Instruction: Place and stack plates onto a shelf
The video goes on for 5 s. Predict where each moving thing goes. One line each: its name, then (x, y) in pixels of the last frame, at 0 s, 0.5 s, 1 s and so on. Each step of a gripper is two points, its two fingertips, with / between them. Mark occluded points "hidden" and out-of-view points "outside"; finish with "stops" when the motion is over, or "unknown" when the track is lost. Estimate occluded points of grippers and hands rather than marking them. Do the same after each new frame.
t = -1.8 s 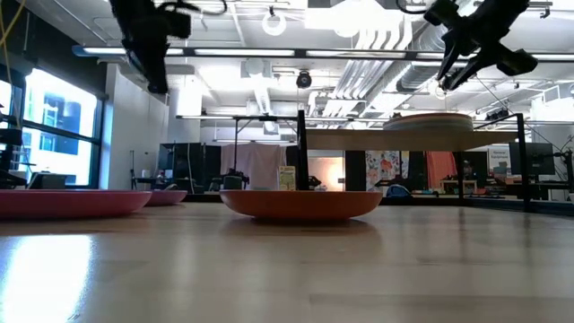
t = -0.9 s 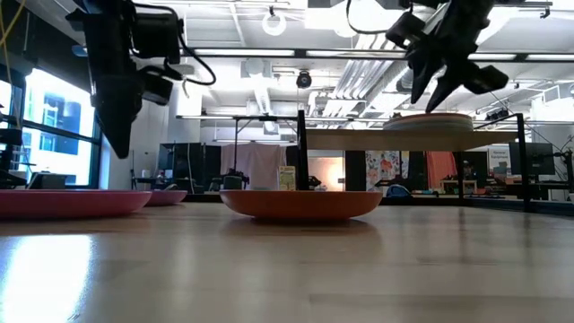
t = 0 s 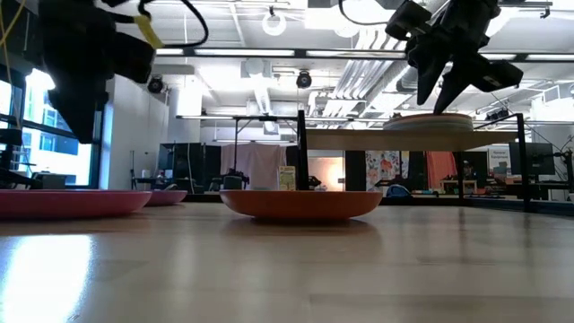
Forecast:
pink plate: (63, 203) (63, 203) (63, 203) (65, 201) (68, 200) (70, 198) (114, 159) (156, 119) (190, 98) (222, 99) (244, 96)
robot's left gripper: (87, 142)/(87, 133) (69, 164)/(66, 159) (65, 202)/(60, 203) (61, 220)/(55, 224) (62, 217)/(60, 218) (33, 205)/(33, 205) (48, 149)/(47, 149) (68, 102)/(66, 102) (105, 88)/(104, 88) (136, 97)/(135, 97) (168, 96)/(167, 96)
robot's right gripper: (421, 105)/(433, 112) (412, 93)/(423, 102) (404, 88)/(416, 97) (402, 88)/(413, 97) (401, 88)/(412, 97) (389, 79)/(399, 89) (347, 55)/(356, 67) (308, 72)/(317, 85) (302, 77)/(311, 91) (311, 94)/(320, 107) (316, 103)/(326, 115)

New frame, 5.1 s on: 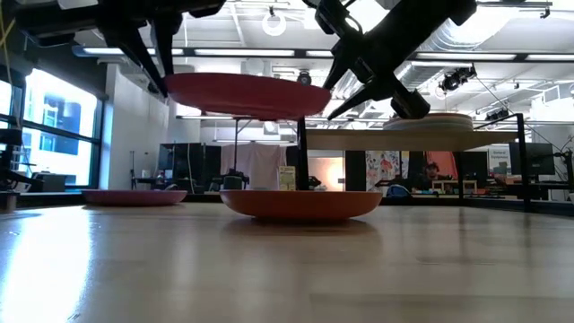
pink plate: (248, 95) (257, 91) (260, 91) (268, 104) (299, 61) (328, 67) (345, 94) (346, 113) (351, 120) stops
robot's left gripper: (172, 95)/(171, 95) (182, 92)/(181, 92) (193, 95)/(185, 97) (190, 83)/(173, 87) (185, 72)/(172, 78) (196, 87)/(188, 93) (190, 106)/(185, 110) (183, 114)/(181, 118) stops
robot's right gripper: (317, 105)/(327, 116) (322, 111)/(323, 112) (323, 112)/(323, 113) (332, 123)/(332, 123) (349, 86)/(349, 86) (370, 82)/(370, 82) (384, 98)/(384, 98) (379, 115)/(379, 115) (388, 122)/(388, 122) (387, 122)/(389, 123) (380, 112)/(387, 117)

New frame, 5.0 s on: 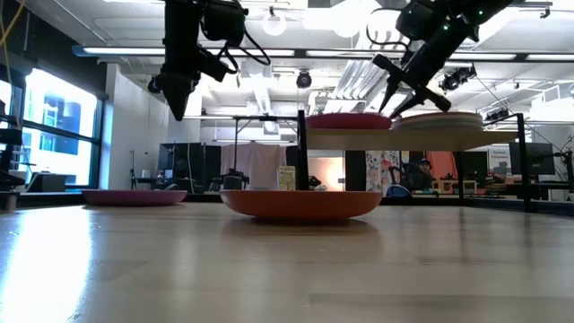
robot's left gripper: (182, 115)/(180, 120) (183, 116)/(181, 120) (195, 119)/(194, 122) (195, 119)/(194, 122) (194, 119)/(193, 122) (188, 121)/(187, 124) (187, 127)/(187, 127) stops
robot's right gripper: (380, 112)/(387, 117) (372, 107)/(379, 113) (378, 115)/(386, 120) (382, 117)/(390, 122) (382, 79)/(389, 87) (439, 62)/(444, 73) (500, 88)/(497, 100) (572, 146)/(554, 154) outside outside outside

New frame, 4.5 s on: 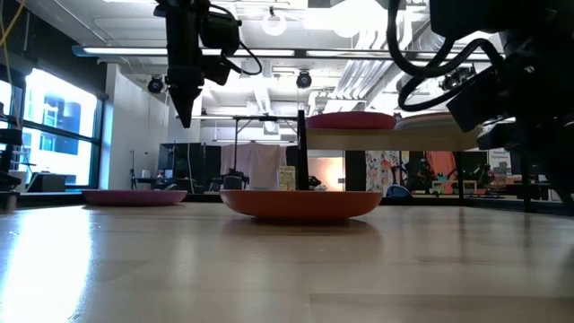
white plate: hidden hidden hidden (554, 180) (479, 124) (363, 83) (338, 70) (350, 84) (350, 103) (350, 112) (351, 108)
robot's right gripper: outside outside outside outside (478, 117)/(478, 117) (399, 96)/(399, 96) (377, 76)/(377, 76) (389, 84)/(389, 84) (389, 105)/(389, 105) (387, 114)/(387, 114) (383, 113)/(390, 116)

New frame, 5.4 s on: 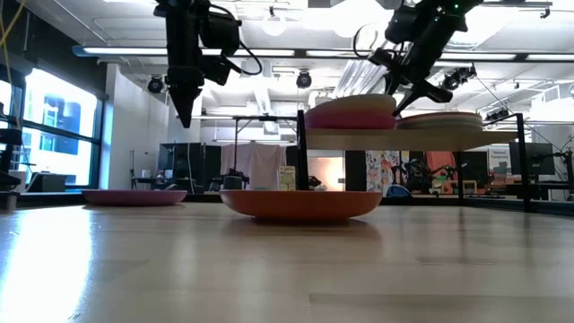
robot's left gripper: (187, 127)/(187, 128) (187, 127)/(187, 128) (188, 127)/(188, 128) (192, 127)/(192, 127) (193, 127)/(194, 127) (193, 127)/(194, 127) (193, 127)/(194, 127) (188, 133)/(189, 132) (166, 165)/(169, 165) (152, 187)/(156, 189) (140, 194)/(143, 198)
robot's right gripper: (382, 110)/(390, 115) (387, 102)/(395, 108) (387, 100)/(395, 105) (394, 97)/(403, 102) (383, 81)/(391, 88) (356, 92)/(365, 99) (348, 105)/(356, 112) (345, 98)/(353, 105) stops

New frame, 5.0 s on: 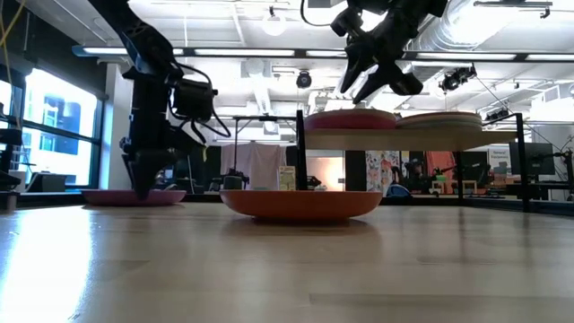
purple plate: (135, 197) (134, 197) (134, 196) (160, 161) (186, 126) (220, 95) (248, 79) (259, 82) (266, 80) (273, 73) (281, 71)
robot's left gripper: (140, 194)/(143, 198) (139, 202)/(140, 206) (134, 200)/(134, 201) (147, 179)/(147, 179) (169, 132)/(169, 133) (189, 96)/(189, 96) (209, 82)/(209, 82) (214, 88)/(214, 88) (216, 88)/(215, 88) (225, 80)/(225, 80) (233, 75)/(232, 76)
robot's right gripper: (344, 94)/(352, 102) (344, 94)/(352, 102) (344, 94)/(352, 102) (345, 97)/(353, 105) (310, 63)/(315, 73) (300, 33)/(303, 43) (317, 50)/(322, 59) (309, 64)/(315, 73) (314, 73)/(321, 81) (315, 74)/(322, 81) (322, 82)/(323, 83)

